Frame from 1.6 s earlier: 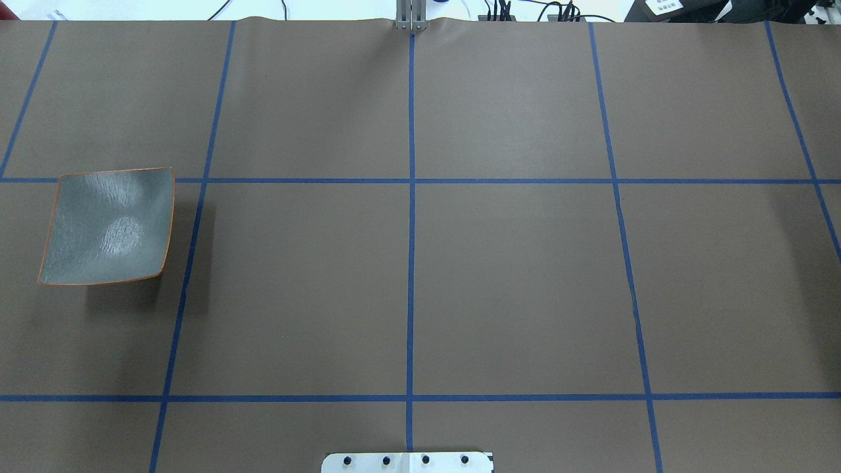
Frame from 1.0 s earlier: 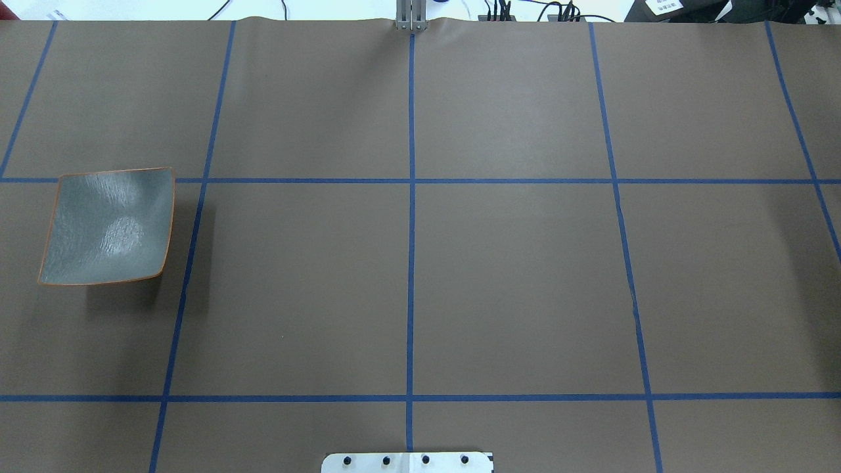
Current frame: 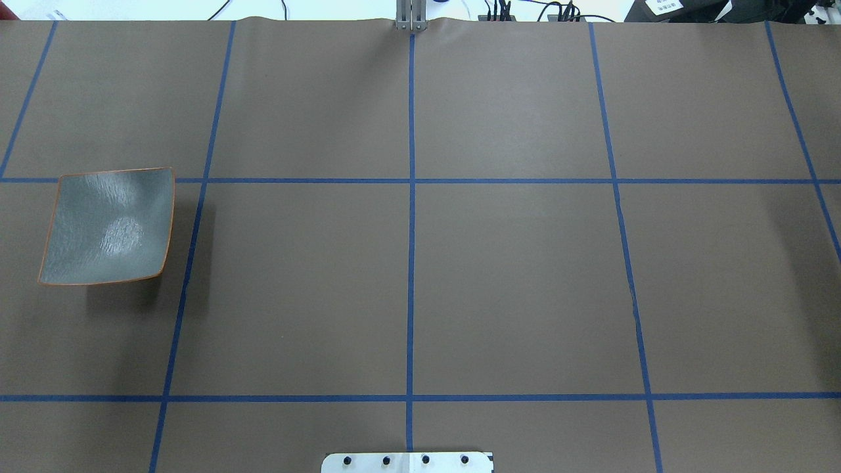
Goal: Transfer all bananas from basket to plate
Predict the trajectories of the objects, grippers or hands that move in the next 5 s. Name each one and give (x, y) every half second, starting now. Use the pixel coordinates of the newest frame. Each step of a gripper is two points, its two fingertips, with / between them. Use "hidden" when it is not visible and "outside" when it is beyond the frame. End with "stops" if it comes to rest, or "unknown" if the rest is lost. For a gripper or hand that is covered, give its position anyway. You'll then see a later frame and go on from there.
large yellow banana: hidden hidden hidden hidden hidden hidden hidden hidden (751, 156) (614, 148) (538, 165)
robot's left gripper: outside outside outside outside outside outside outside outside outside (43, 75)/(86, 66) (108, 75)/(150, 62)
robot's right gripper: outside outside outside outside outside outside outside outside (753, 120)/(774, 123) (622, 112)/(644, 118) (553, 128)/(575, 136)

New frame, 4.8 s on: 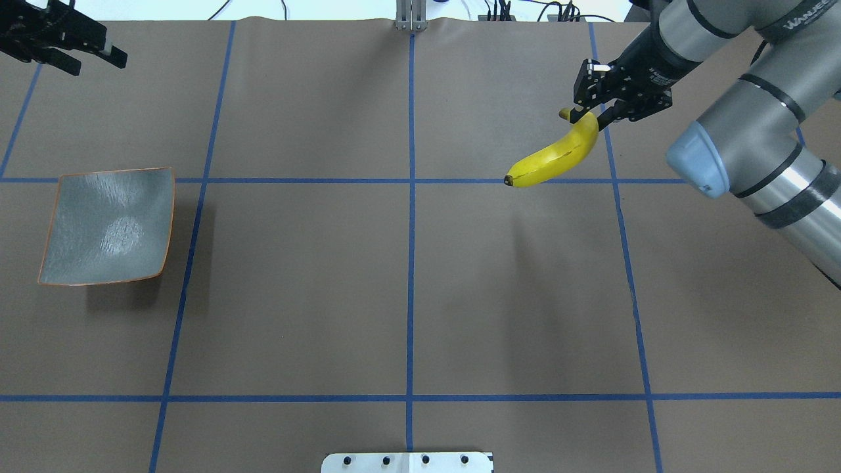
large yellow banana: (557, 154) (499, 187) (465, 221) (449, 234) (444, 238) (442, 239) stops
robot's left gripper: (84, 72)/(126, 65) (161, 102)/(198, 70) (257, 162)/(297, 125) (311, 207)/(354, 171) (345, 240)/(392, 205) (379, 253)/(428, 221) (395, 261)/(443, 230) (414, 272)/(465, 241) (419, 275)/(470, 245) (428, 282)/(474, 256) (446, 282)/(468, 269)
robot's right gripper: (573, 121)/(595, 127) (519, 150)/(541, 158) (485, 179)/(508, 186) (463, 190)/(485, 196) (457, 190)/(479, 196) (449, 187)/(470, 191) (445, 186)/(466, 190) (445, 187)/(465, 191) (443, 193)/(463, 197) stops

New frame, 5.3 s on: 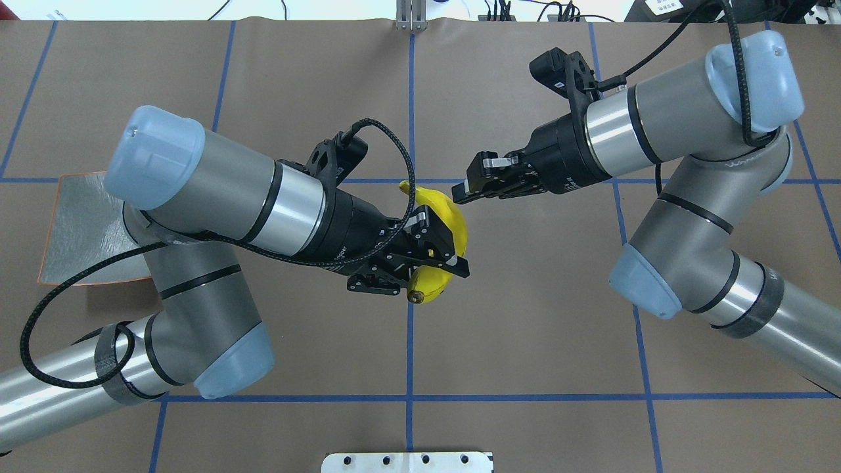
large yellow banana: (440, 242) (432, 237) (393, 206) (272, 201) (153, 196) (99, 195) (97, 199) (105, 208) (117, 227) (110, 231) (109, 231)
robot's left gripper: (444, 284)/(466, 269) (439, 282)/(461, 268) (401, 244)/(421, 228) (288, 203)/(306, 190) (160, 232)/(177, 227) (91, 233)/(113, 235) (64, 235)/(88, 239) (90, 239)/(113, 245) (86, 241)/(120, 250) (67, 232)/(119, 245) (44, 187)/(98, 203)
robot's right gripper: (453, 197)/(455, 197) (444, 187)/(473, 194) (477, 162)/(519, 177) (540, 136)/(579, 154) (611, 114)/(652, 128) (663, 128)/(708, 135) (704, 143)/(750, 147) (728, 145)/(775, 149) (737, 141)/(785, 146) (789, 139)/(840, 136) outside

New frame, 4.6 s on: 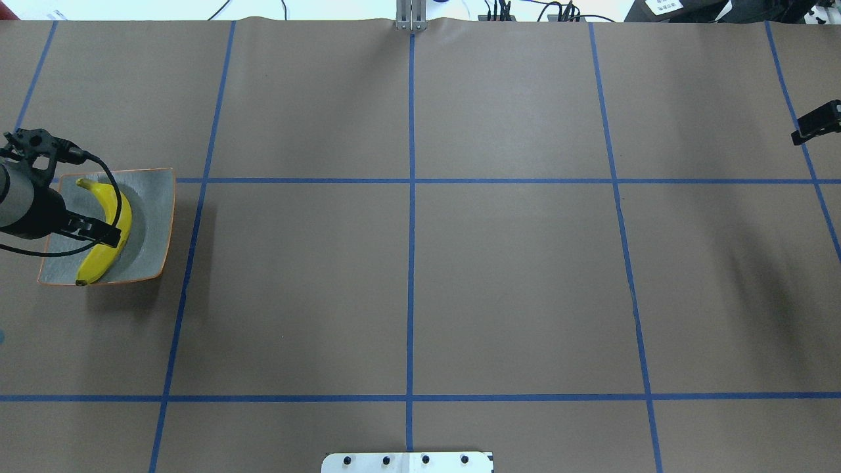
robot's left gripper: (64, 229)/(116, 242) (44, 183)/(99, 200) (58, 167)/(112, 184) (64, 162)/(119, 178) (66, 162)/(122, 177) stops
robot's right gripper: (797, 140)/outside outside outside outside outside outside outside outside outside outside outside

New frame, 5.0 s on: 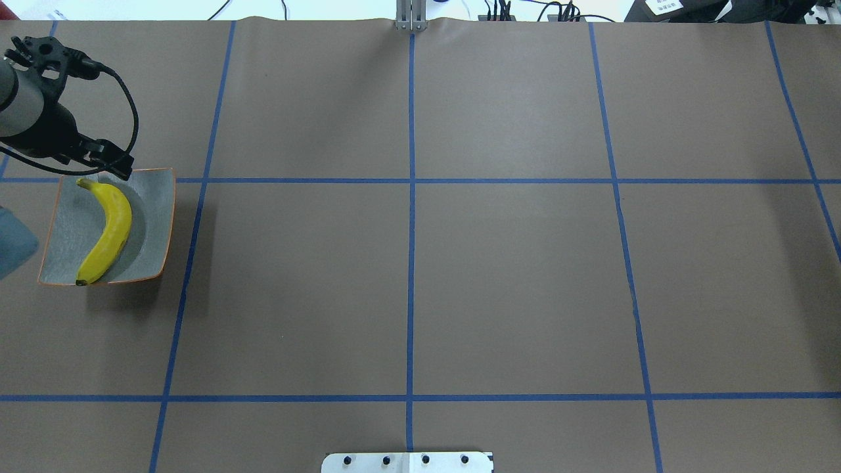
slim yellow banana: hidden hidden (803, 106) (684, 142) (565, 177) (489, 199) (443, 213) (437, 216) stops
robot's left gripper: (72, 161)/(127, 176) (74, 160)/(129, 175) (99, 146)/(153, 161) (174, 144)/(225, 151) (268, 188)/(312, 179) (337, 224)/(379, 203) (375, 235)/(419, 209) (376, 234)/(421, 208) (393, 243)/(439, 217) (402, 259)/(449, 236) (404, 264)/(451, 241)
robot's right gripper: outside outside (820, 97)/outside (657, 112)/(679, 117) (560, 152)/(579, 161) (491, 179)/(510, 189) (449, 184)/(469, 195) (438, 188)/(458, 192) (424, 189)/(443, 185) (419, 184)/(438, 179) (420, 184)/(439, 178)

